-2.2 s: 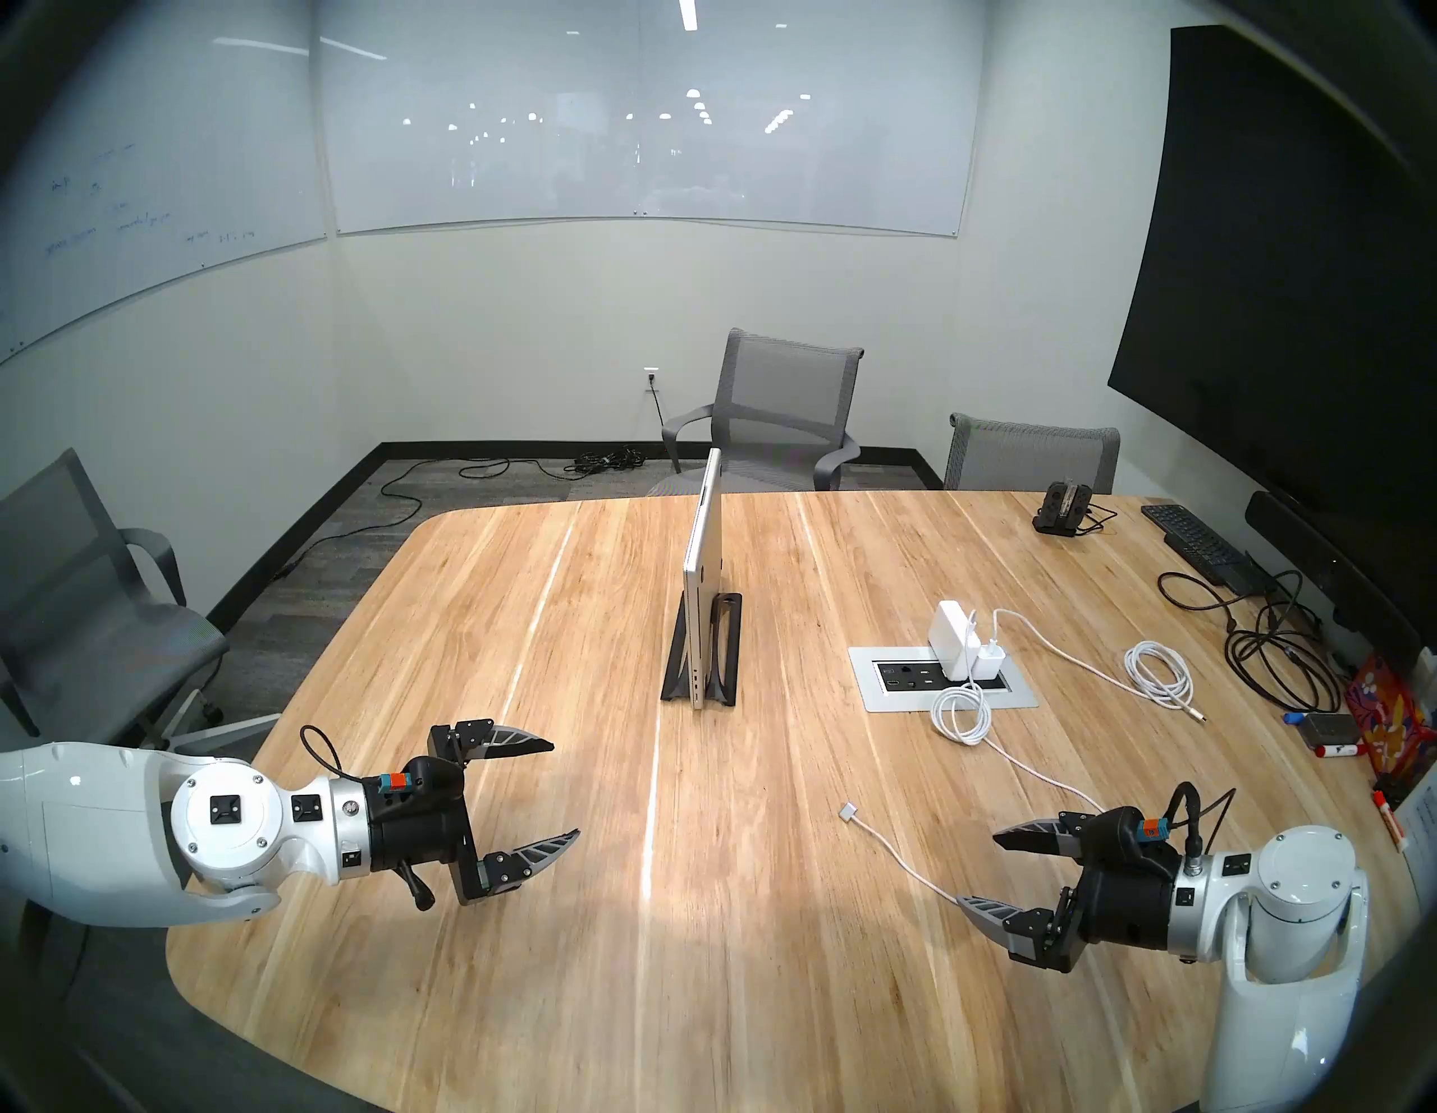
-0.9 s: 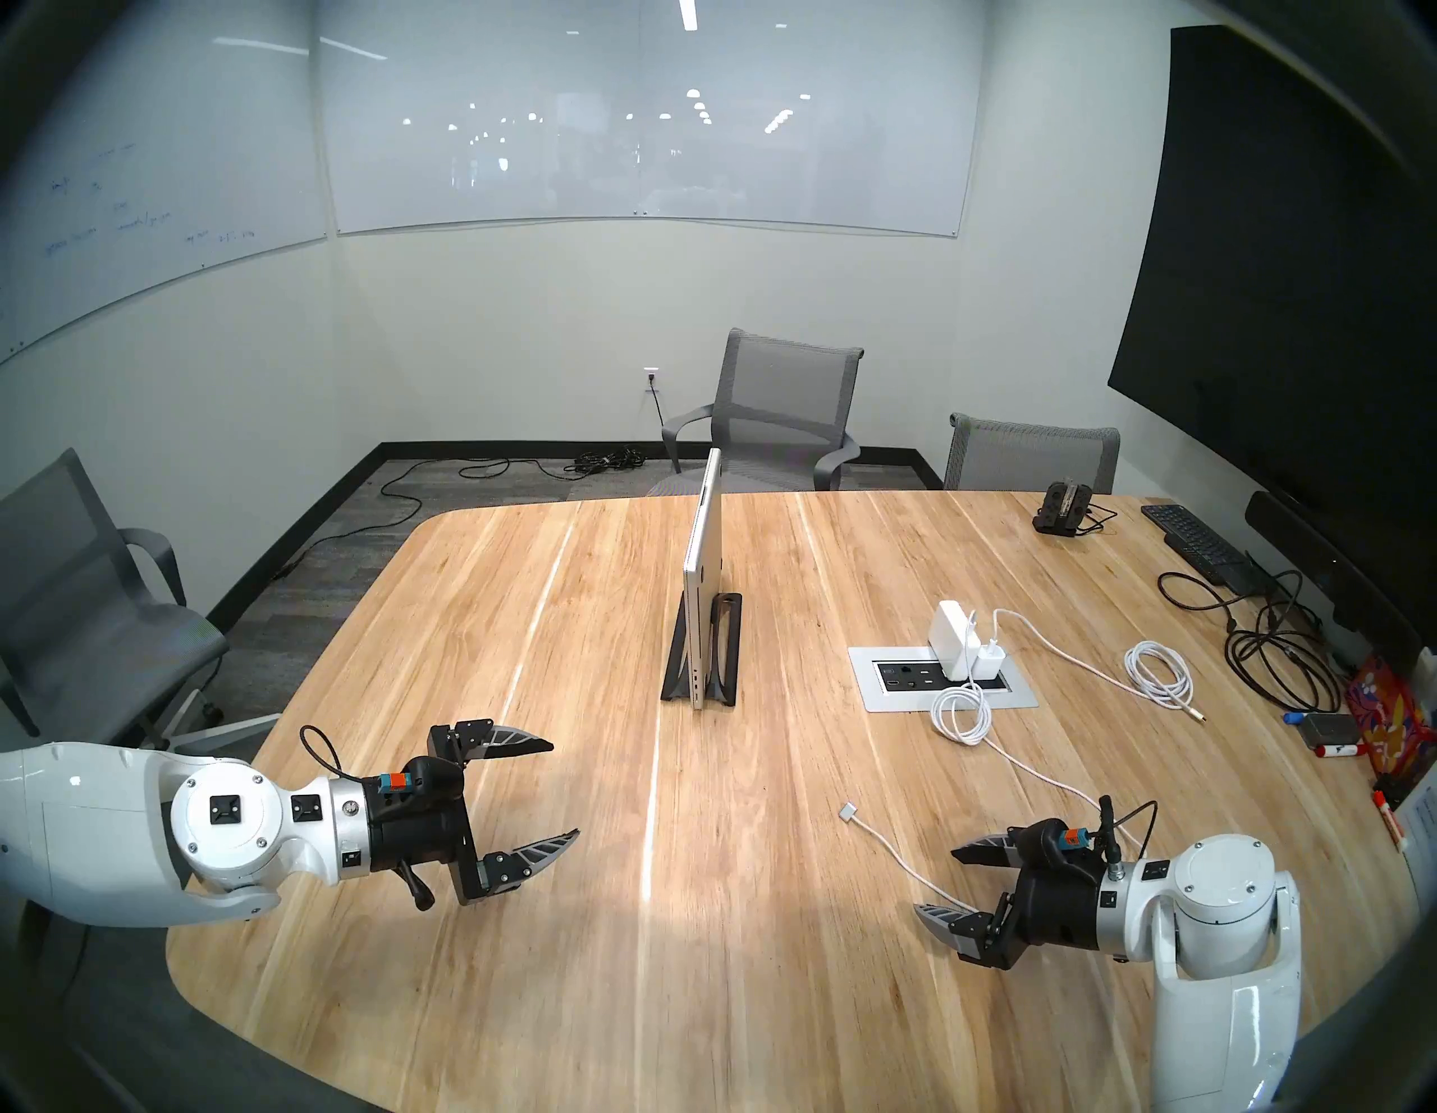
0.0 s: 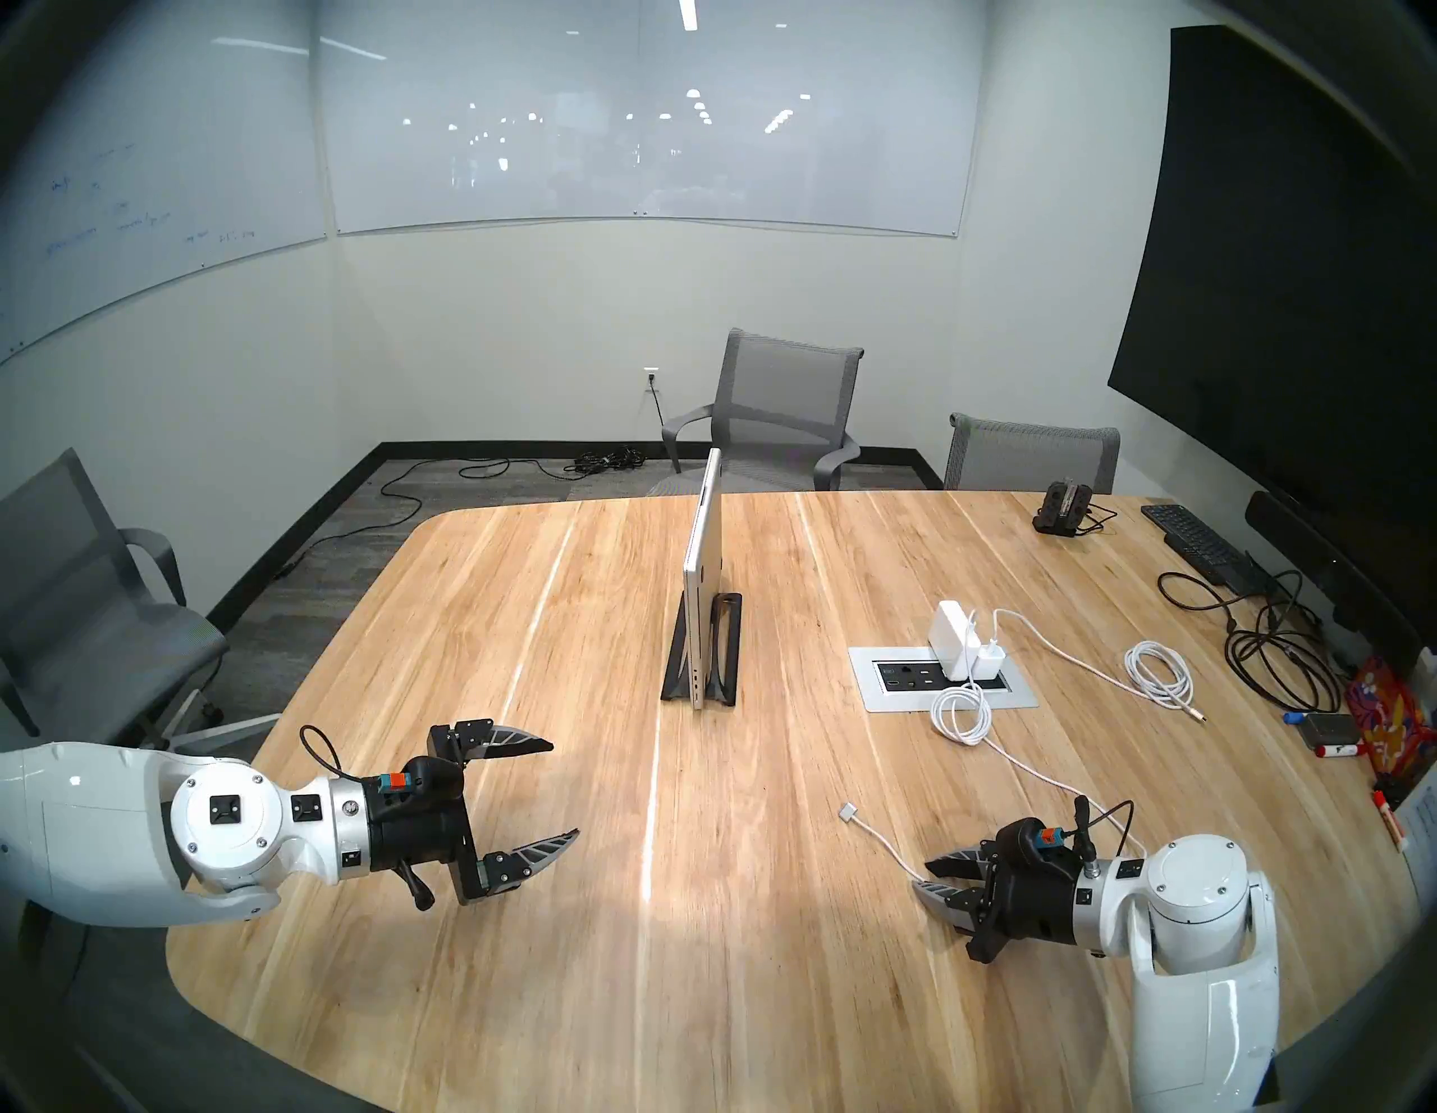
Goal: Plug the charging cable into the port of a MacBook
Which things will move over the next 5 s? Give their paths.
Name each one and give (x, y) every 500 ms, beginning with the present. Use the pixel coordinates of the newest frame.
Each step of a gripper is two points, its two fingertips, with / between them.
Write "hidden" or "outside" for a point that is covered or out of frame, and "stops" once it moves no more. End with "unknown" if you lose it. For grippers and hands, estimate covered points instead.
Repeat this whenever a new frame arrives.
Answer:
white charging cable: (988, 801) (988, 801) (988, 801) (988, 801) (980, 799) (968, 799) (952, 800) (934, 802) (917, 804) (902, 806) (892, 809)
robot's right gripper: (924, 856)/(905, 887) (928, 850)/(899, 897) (921, 864)/(906, 890) (916, 877)/(910, 888) (900, 879)/(899, 882) (870, 860)/(868, 862) (840, 852)/(839, 854) (806, 845)/(804, 847) (778, 839)/(776, 841) (749, 832)/(747, 834) (727, 830)/(725, 832)

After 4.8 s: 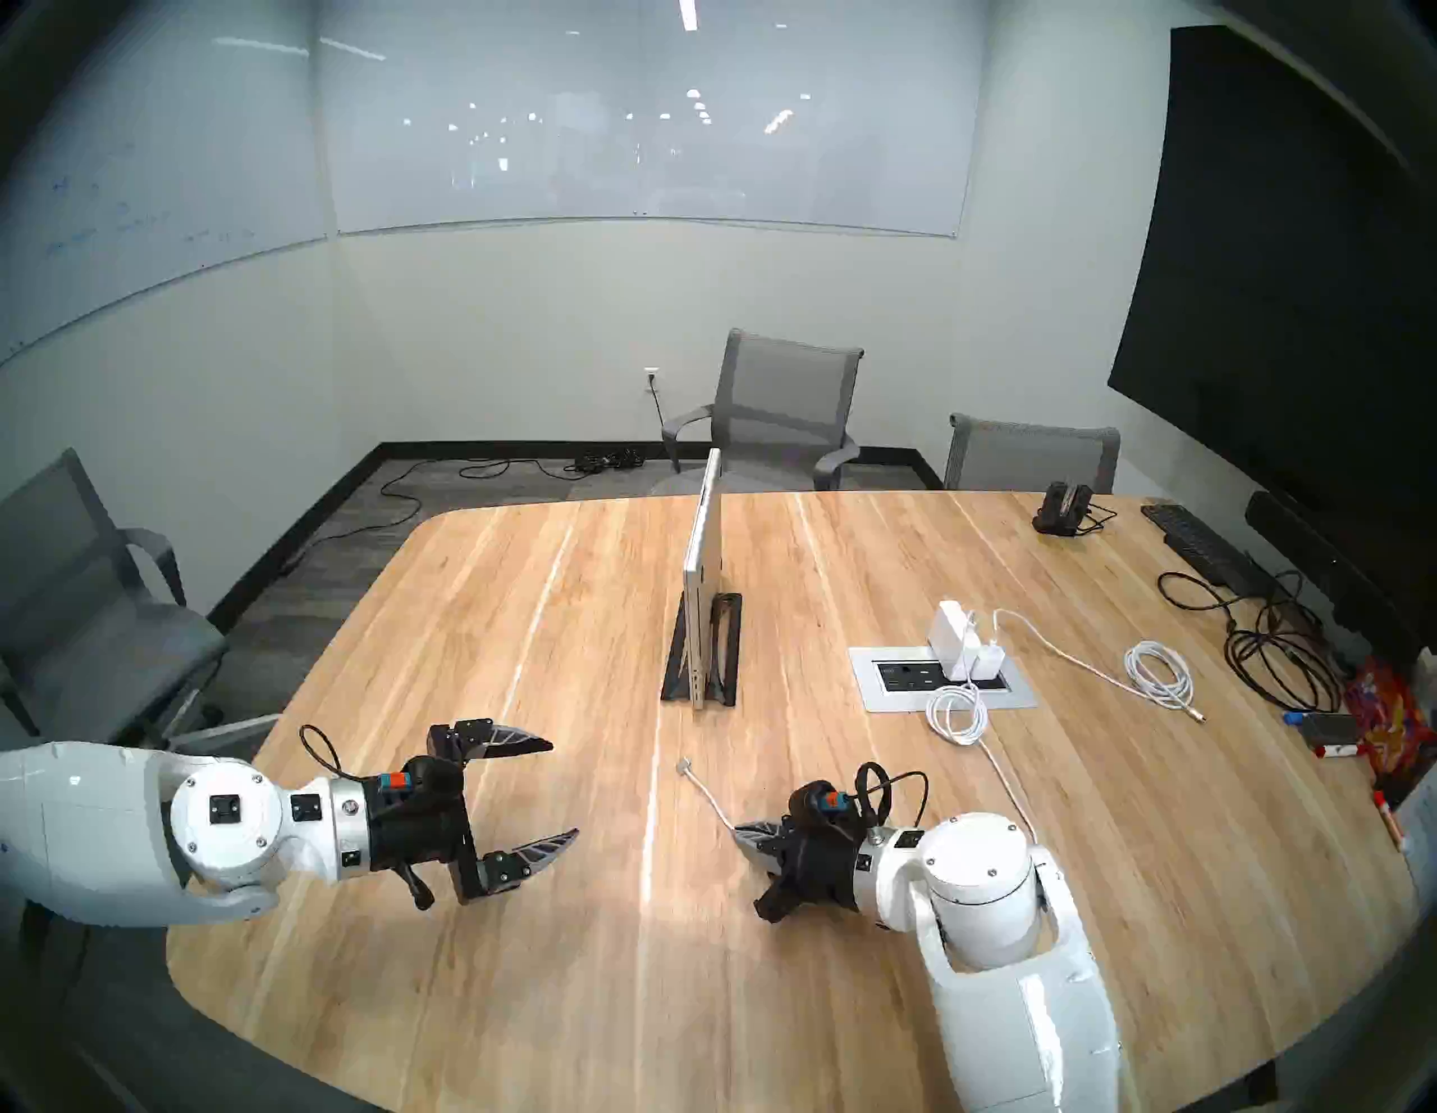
robot's right gripper: (731, 831)/(729, 833) (726, 830)/(724, 832) (727, 835)/(721, 841) (729, 837)/(698, 870) (755, 830)/(708, 878) (789, 817)/(741, 872) (836, 833)/(791, 893) (885, 843)/(841, 907) (901, 862)/(857, 929) stops

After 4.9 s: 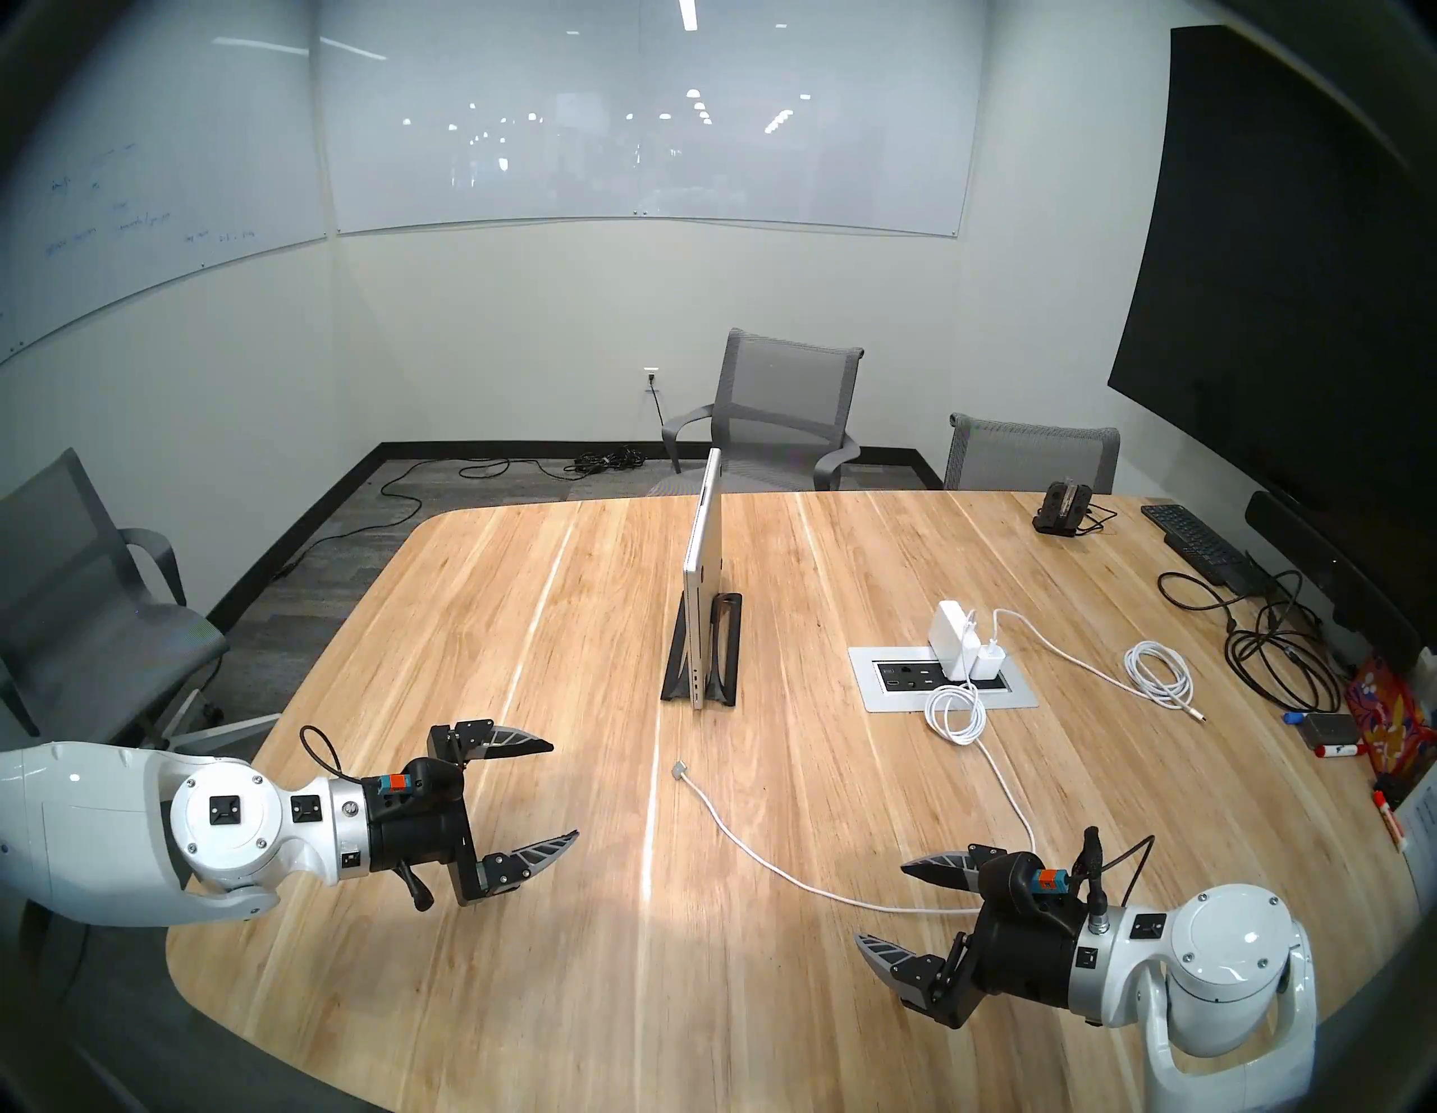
robot's left gripper: (555, 746)/(581, 825) (563, 755)/(585, 839) (573, 774)/(614, 836) (581, 771)/(639, 797) (601, 761)/(667, 757) (609, 762)/(680, 748) (634, 745)/(709, 721) (630, 743)/(710, 717) (615, 753)/(693, 723) (643, 781)/(715, 742) (655, 799)/(724, 755)

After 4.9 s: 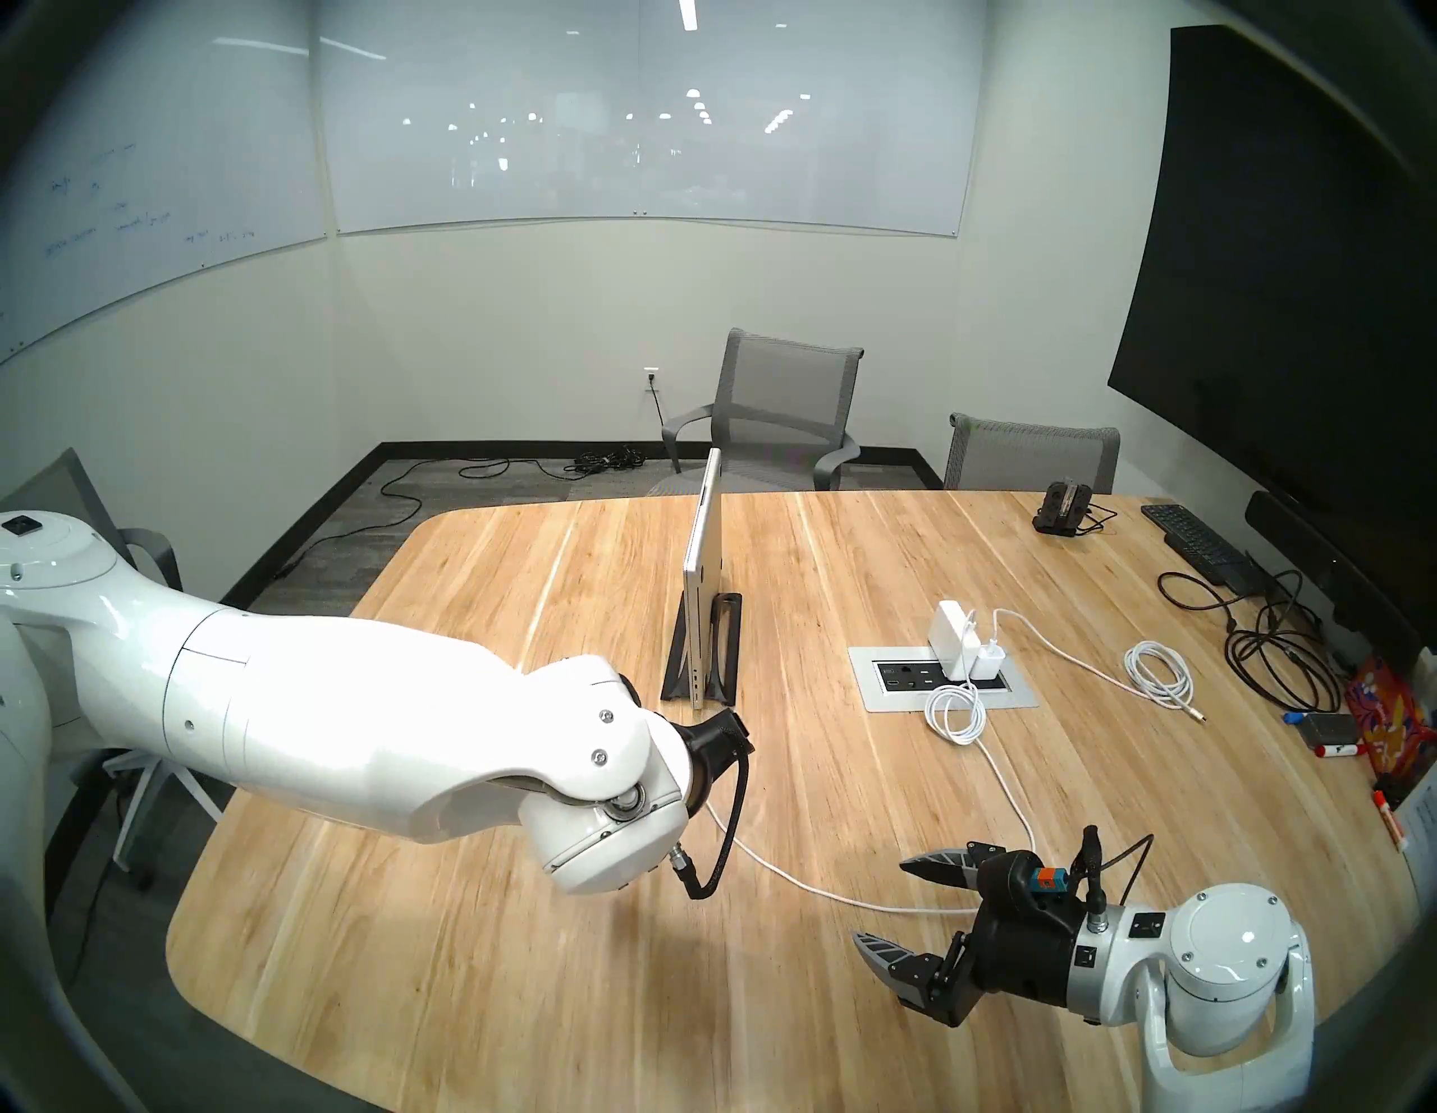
robot's left gripper: (654, 794)/(724, 751) (659, 818)/(725, 774) (662, 830)/(725, 784) (666, 828)/(726, 780) (670, 824)/(727, 777) (677, 819)/(732, 771) (683, 815)/(737, 766) (689, 814)/(741, 763) stops

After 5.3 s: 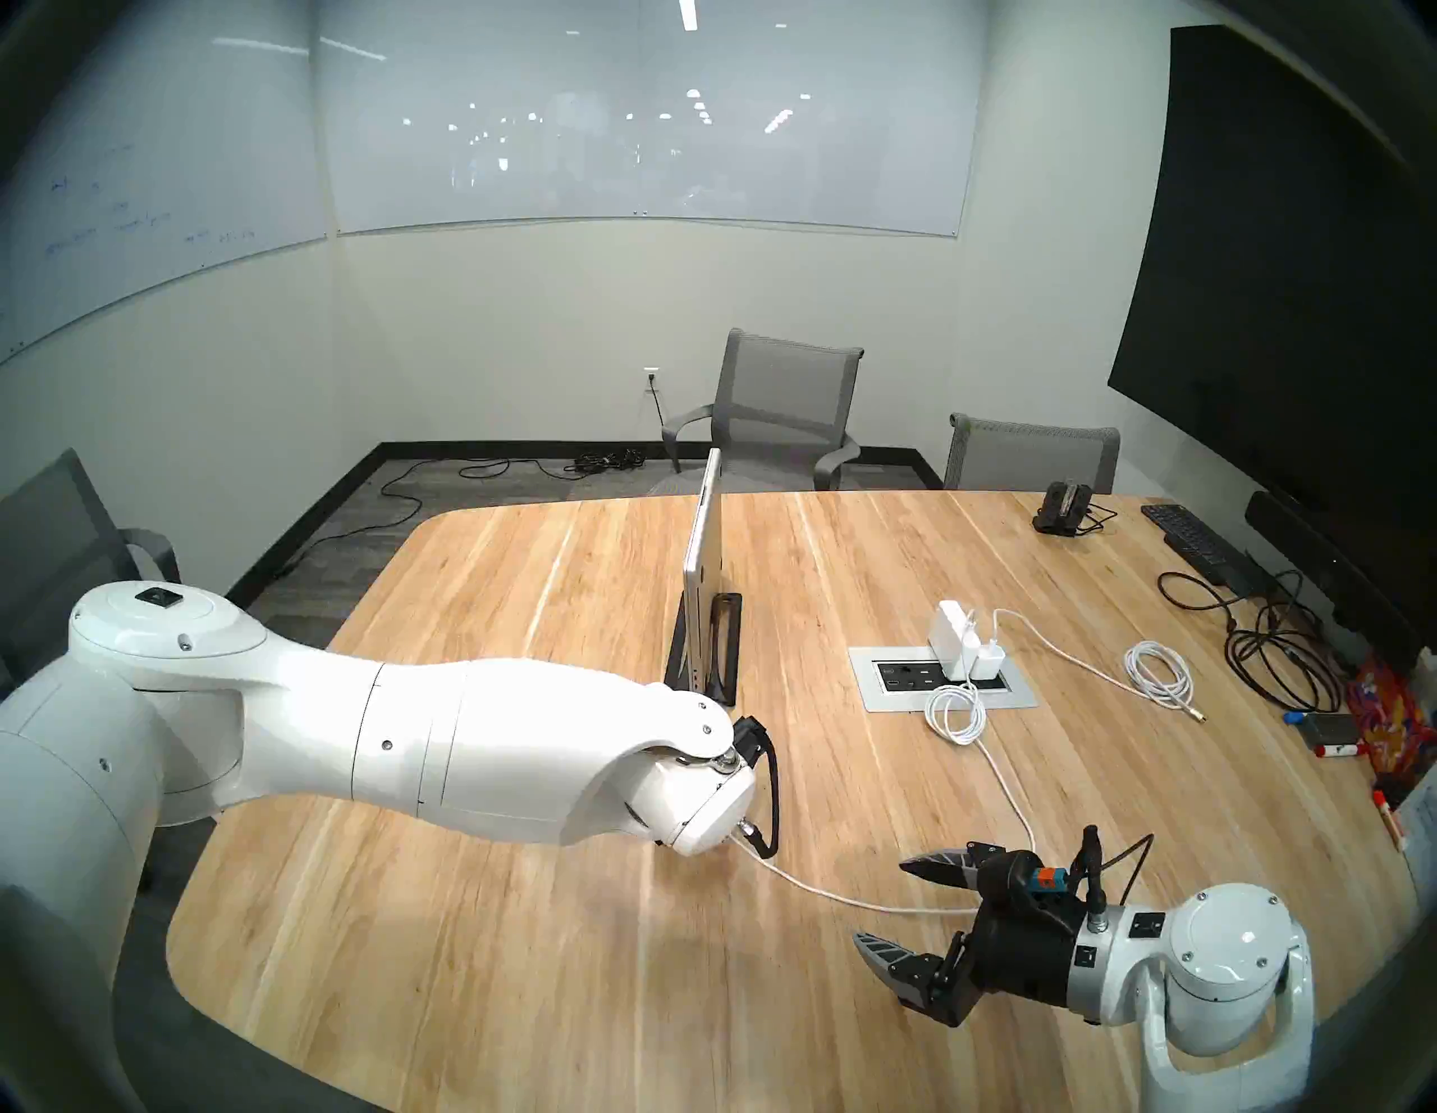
robot's left gripper: (696, 810)/(744, 759) (699, 812)/(743, 763) (713, 800)/(734, 777) (720, 790)/(722, 788) (712, 791)/(713, 789) (707, 779)/(709, 777) (707, 793)/(709, 791) (694, 782)/(695, 779) stops

